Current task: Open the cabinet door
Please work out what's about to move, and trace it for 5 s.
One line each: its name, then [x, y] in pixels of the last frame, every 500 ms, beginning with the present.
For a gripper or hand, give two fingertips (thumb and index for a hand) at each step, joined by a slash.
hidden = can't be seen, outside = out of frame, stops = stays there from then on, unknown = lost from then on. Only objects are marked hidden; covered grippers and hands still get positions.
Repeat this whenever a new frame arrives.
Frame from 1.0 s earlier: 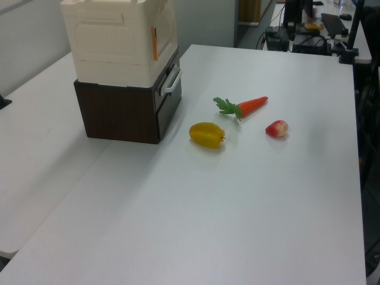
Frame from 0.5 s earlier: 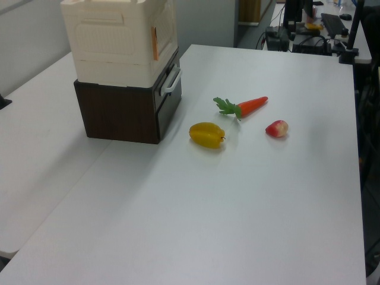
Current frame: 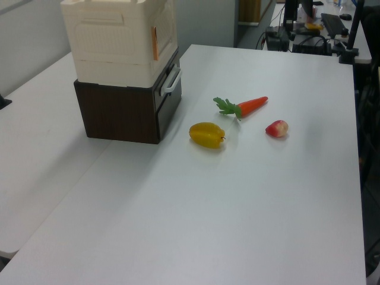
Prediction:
cream cabinet door with orange handle: [163, 31] [163, 31] [163, 31] [163, 31] [163, 31] [163, 31] [163, 31] [163, 31] [164, 31] [171, 31] [184, 31]
human hand: outside outside outside outside [370, 29]/[373, 21] [363, 26]/[368, 18] [363, 26]/[368, 18] [364, 27]/[369, 19] [368, 31]/[372, 23] [372, 34]/[375, 26] outside
gripper: [294, 21]/[289, 31] [281, 21]/[276, 29] [266, 16]/[262, 23] [230, 20]/[226, 27] [191, 38]/[183, 46] [170, 35]/[161, 44] [161, 37]/[154, 45] [158, 40]/[153, 44] [156, 41]/[154, 43] [171, 41]/[169, 42] [210, 43]/[208, 44]

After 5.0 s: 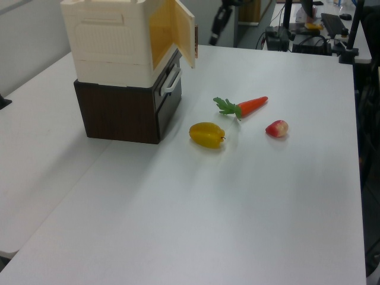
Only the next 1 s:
cream cabinet door with orange handle: [185, 31] [192, 30] [195, 29]
gripper: [215, 43]/[213, 45] [263, 30]/[259, 37] [285, 25]/[280, 31]

